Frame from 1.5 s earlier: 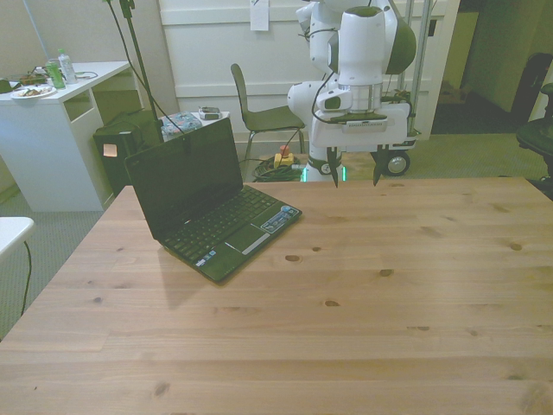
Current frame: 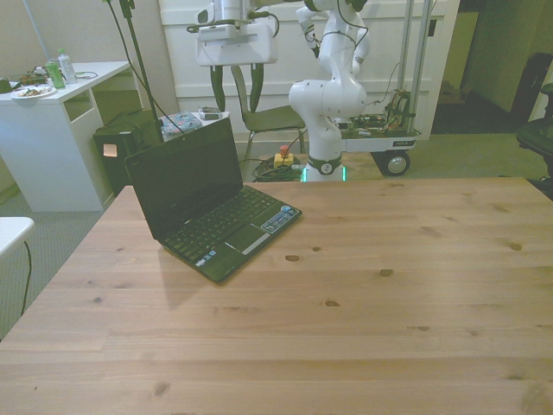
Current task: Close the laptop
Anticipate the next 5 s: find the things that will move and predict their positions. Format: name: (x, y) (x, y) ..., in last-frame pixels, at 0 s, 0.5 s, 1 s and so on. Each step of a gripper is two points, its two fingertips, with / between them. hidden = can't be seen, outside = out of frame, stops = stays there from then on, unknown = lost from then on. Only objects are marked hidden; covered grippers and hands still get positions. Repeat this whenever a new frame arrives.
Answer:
black laptop: (207, 200) (207, 200) (207, 200) (207, 200) (207, 200) (209, 201) (214, 205) (219, 209) (224, 216) (228, 223) (229, 228)
gripper: (222, 107)/(250, 107) (205, 110)/(227, 110) (201, 115)/(220, 116) (202, 115)/(221, 116) (201, 118)/(212, 119) (176, 125)/(179, 126) (166, 139)/(166, 139) (187, 160)/(187, 160) (201, 188)/(201, 188) (199, 204)/(199, 204) (195, 221)/(195, 221)

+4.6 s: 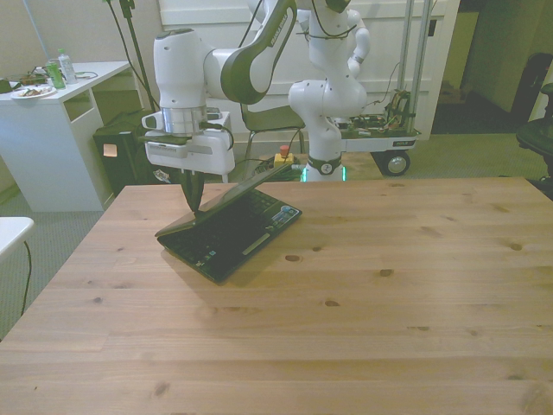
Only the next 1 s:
gripper: (198, 207)/(198, 207) (196, 223)/(196, 223) (199, 228)/(199, 228)

